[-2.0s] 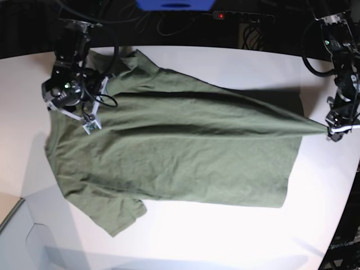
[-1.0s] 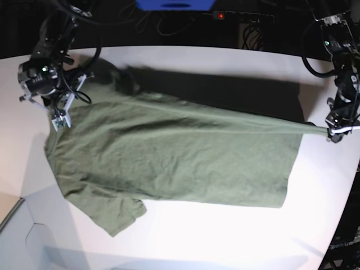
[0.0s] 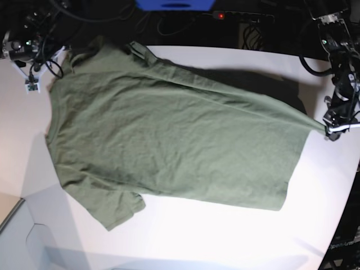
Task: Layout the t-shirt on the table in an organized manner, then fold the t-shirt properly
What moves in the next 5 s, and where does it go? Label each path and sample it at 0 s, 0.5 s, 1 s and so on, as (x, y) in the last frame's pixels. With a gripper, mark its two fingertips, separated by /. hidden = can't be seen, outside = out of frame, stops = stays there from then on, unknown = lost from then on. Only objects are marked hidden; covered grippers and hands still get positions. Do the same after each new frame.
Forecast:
green t-shirt: (163, 136) (164, 136) (170, 151) stops
robot's left gripper: (333, 141)/(333, 142) (330, 137)/(329, 138) (327, 130)/(326, 130) (323, 126)/(322, 127) stops
robot's right gripper: (50, 58)/(36, 59) (69, 92)/(68, 92) (82, 141)/(81, 141) (57, 131)/(44, 134) (73, 98)/(56, 103) (91, 84)/(70, 90) (100, 92)/(80, 99) (91, 90)/(91, 90) (113, 83)/(112, 83) (96, 86)/(79, 93) (104, 91)/(87, 97)

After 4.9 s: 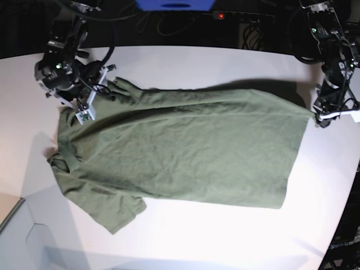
green t-shirt: (172, 150) (172, 149) (171, 147) (170, 145) (169, 143) (168, 142) (168, 142) (168, 141) (166, 147) (164, 178) (162, 209)
robot's left gripper: (323, 128)/(322, 129) (323, 128)/(322, 129) (323, 128)/(322, 129) (323, 128)/(323, 129) (323, 128)/(323, 129) (324, 132)/(323, 133) (324, 131)/(323, 131) (324, 131)/(323, 131) (325, 145)/(325, 146) (311, 186)/(310, 187) outside
robot's right gripper: (102, 89)/(85, 95) (98, 91)/(97, 92) (114, 75)/(113, 75) (121, 60)/(120, 61) (122, 48)/(105, 58) (95, 54)/(78, 61) (93, 62)/(76, 70) (89, 61)/(87, 62) (68, 95)/(67, 96) (41, 164)/(41, 164) (16, 251)/(15, 251)

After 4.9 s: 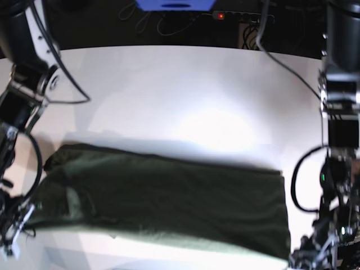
green t-shirt: (166, 202) (148, 233) (156, 219) (169, 198) (160, 213) (160, 239) (176, 226) (193, 205) (198, 201) (200, 200) (195, 194)
robot's left gripper: outside outside (308, 242)/(307, 243) (337, 224)/(336, 224) outside outside (298, 256)/(298, 256) (322, 177)/(322, 178) (315, 154)/(314, 154) stops
robot's right gripper: (22, 225)/(21, 226) outside (21, 207)/(20, 208) (21, 197)/(21, 197) (23, 262)/(22, 263) outside outside (65, 159)/(63, 159) (122, 154)/(101, 164) (142, 153)/(122, 161) (122, 157)/(119, 158)

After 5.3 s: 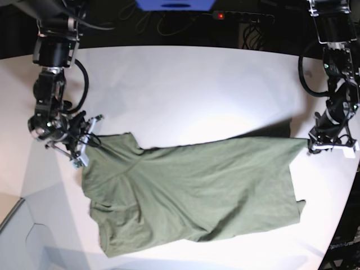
green t-shirt: (190, 188) (178, 175) (170, 186) (167, 218) (164, 232) (159, 230) (155, 228) (160, 197) (157, 214) (139, 253) (138, 248)
robot's left gripper: (313, 154)/(313, 155) (306, 150)/(305, 151) (322, 194)/(322, 195) outside outside outside outside (291, 220)/(290, 220) outside outside outside
robot's right gripper: (92, 142)/(91, 143) (80, 119)/(79, 120) (47, 154)/(46, 155) (15, 255)/(14, 256) outside outside (19, 266)/(18, 266) (38, 187)/(37, 188) (32, 242)/(31, 243) outside outside

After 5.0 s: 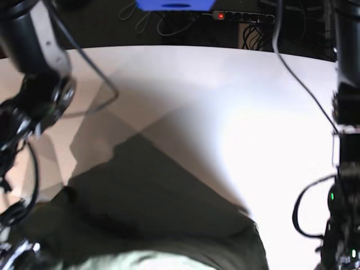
green t-shirt: (138, 248) (150, 212) (163, 175) (165, 163) (170, 147) (173, 142) (174, 138) (179, 136) (192, 133) (204, 131) (210, 129)
robot's left gripper: outside (277, 213)/(276, 213) (297, 155)/(296, 155) (299, 133)/(298, 133) (296, 93)/(295, 93) (297, 96)/(296, 96) (307, 90)/(291, 93) (320, 128)/(307, 136) (259, 114)/(245, 121) (301, 110)/(287, 115) (309, 113)/(297, 121)
robot's right gripper: outside (18, 184)/(16, 184) (49, 106)/(48, 106) (53, 76)/(51, 76) (47, 63)/(46, 64) (51, 59)/(44, 61) (34, 60)/(20, 62) (13, 78)/outside (46, 131)/(29, 134) (59, 135)/(41, 139) (96, 168)/(79, 174)

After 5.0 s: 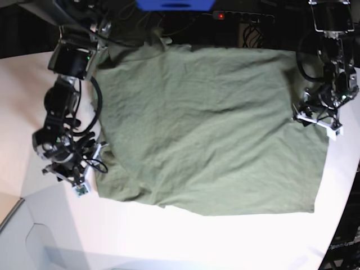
green t-shirt: (210, 129) (210, 129) (206, 129) (204, 129) (204, 129) (204, 129) (202, 129) (200, 129) (200, 129) (201, 127) (204, 119)
robot's left gripper: (309, 113)/(297, 121) (310, 110)/(297, 117) (310, 112)/(297, 119) (310, 112)/(297, 119) (310, 112)/(298, 119) (311, 111)/(298, 119) (310, 110)/(298, 118) (311, 112)/(299, 120) (306, 113)/(294, 121) (306, 113)/(294, 121) (315, 115)/(303, 124)
robot's right gripper: (96, 168)/(79, 174) (113, 167)/(112, 167) (86, 182)/(85, 182) (112, 208)/(101, 212) (127, 195)/(111, 204) (124, 185)/(124, 186) (114, 189)/(114, 189) (126, 150)/(125, 150) (116, 182)/(107, 188) (120, 165)/(116, 167) (113, 123)/(110, 126)

